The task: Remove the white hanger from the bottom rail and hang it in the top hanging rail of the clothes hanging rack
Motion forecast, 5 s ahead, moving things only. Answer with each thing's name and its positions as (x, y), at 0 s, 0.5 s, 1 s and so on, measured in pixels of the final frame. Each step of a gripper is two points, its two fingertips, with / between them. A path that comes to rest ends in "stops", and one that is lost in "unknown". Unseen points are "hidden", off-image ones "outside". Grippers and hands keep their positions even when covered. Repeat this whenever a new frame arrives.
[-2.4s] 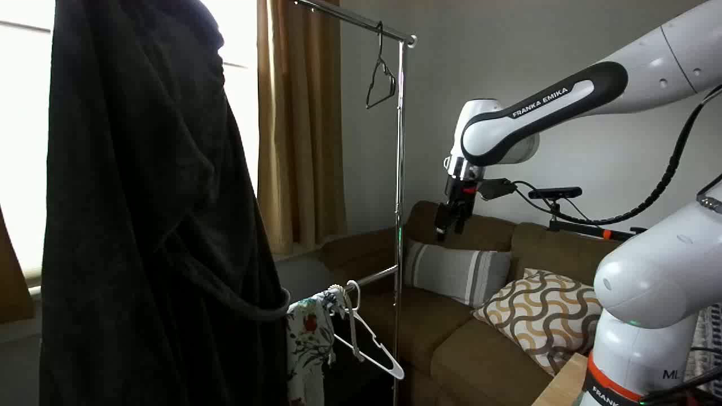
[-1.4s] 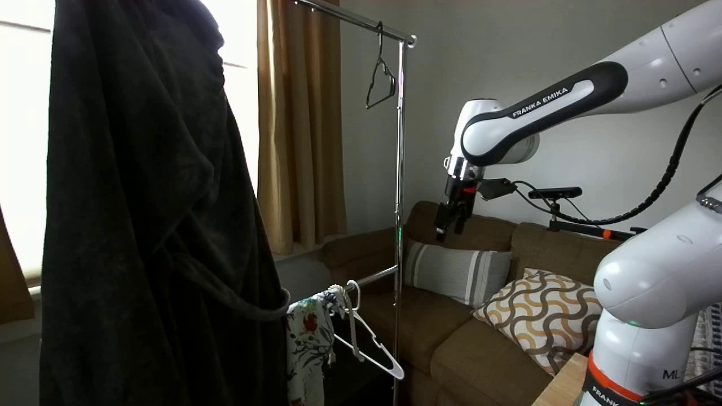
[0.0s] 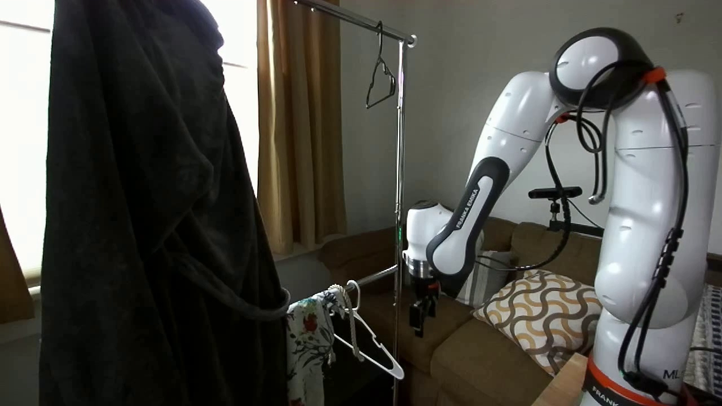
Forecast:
white plastic hanger: (368, 341) (368, 341) (368, 341) (368, 341) (368, 341) (372, 333) (384, 320) (405, 310) (417, 300) (410, 280) (396, 241)
gripper: (431, 316)/(420, 334) (421, 318)/(409, 336) (395, 318)/(377, 331) (381, 328)/(365, 342) (372, 336)/(365, 341) (363, 333)/(362, 333) (384, 329)/(383, 330) (402, 303)/(401, 303) (411, 299)/(411, 300) (410, 286)/(410, 286) (421, 254)/(420, 255)

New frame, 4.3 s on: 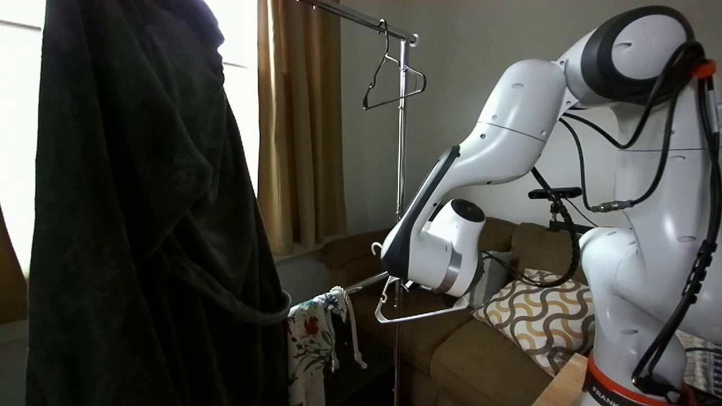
white plastic hanger: (415, 293) (401, 254) (387, 215) (374, 176) (367, 139) (361, 102) (360, 74) (364, 65) (350, 59) (328, 54) (305, 51)
gripper: (408, 290)/(407, 291) (421, 271)/(421, 272) (407, 209)/(406, 210) (371, 177)/(370, 177) (366, 149)/(365, 149) (362, 81)/(361, 81) (364, 76)/(363, 76) (368, 64)/(367, 64) (353, 59)/(352, 59) (328, 60)/(327, 60) (304, 64)/(303, 64)

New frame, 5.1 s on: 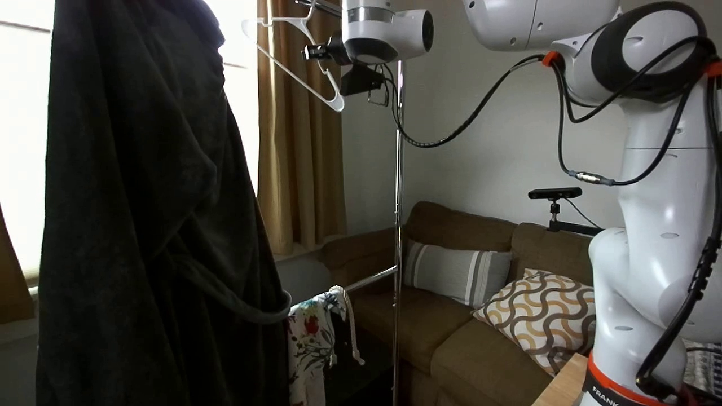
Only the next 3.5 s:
white plastic hanger: (299, 51) (298, 56) (298, 62) (298, 64) (322, 64) stops
gripper: (304, 54)/(303, 54) (307, 48)/(306, 48) (303, 65)/(303, 65) (309, 73)/(298, 72) (338, 39)/(317, 31) (352, 56)/(336, 43) (394, 60)/(382, 55) (410, 90)/(399, 97)

